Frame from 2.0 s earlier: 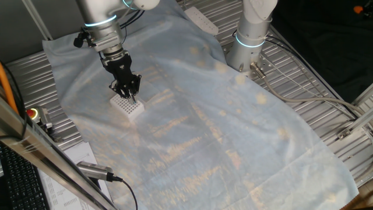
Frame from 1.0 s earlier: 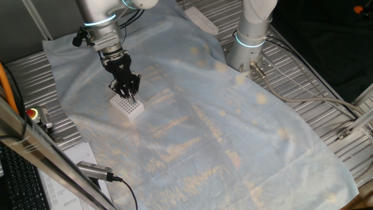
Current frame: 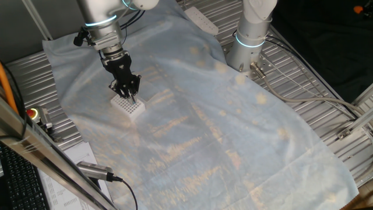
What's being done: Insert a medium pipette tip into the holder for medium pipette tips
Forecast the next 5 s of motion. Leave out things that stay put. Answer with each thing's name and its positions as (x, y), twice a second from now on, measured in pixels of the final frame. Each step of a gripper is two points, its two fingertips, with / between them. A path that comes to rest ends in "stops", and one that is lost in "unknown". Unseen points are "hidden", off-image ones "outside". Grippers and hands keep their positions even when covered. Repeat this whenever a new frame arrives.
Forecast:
gripper: (134, 103)/(133, 104) (132, 102)/(131, 102) (132, 101)/(131, 102) (132, 100)/(131, 101) (133, 98)/(129, 101) (133, 98)/(129, 101) (130, 98)/(130, 98) (128, 95)/(128, 95) (128, 90)/(128, 90) (129, 85)/(129, 85) (128, 85)/(128, 85)

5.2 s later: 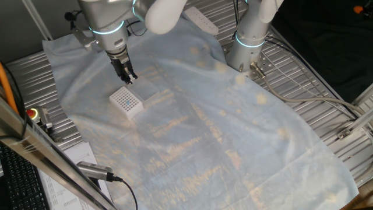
gripper: (129, 84)/(129, 84) (127, 71)/(127, 71) (130, 67)/(130, 67) (137, 64)/(137, 64) (144, 68)/(144, 68) (144, 70)/(144, 70) (143, 67)/(143, 67) stops

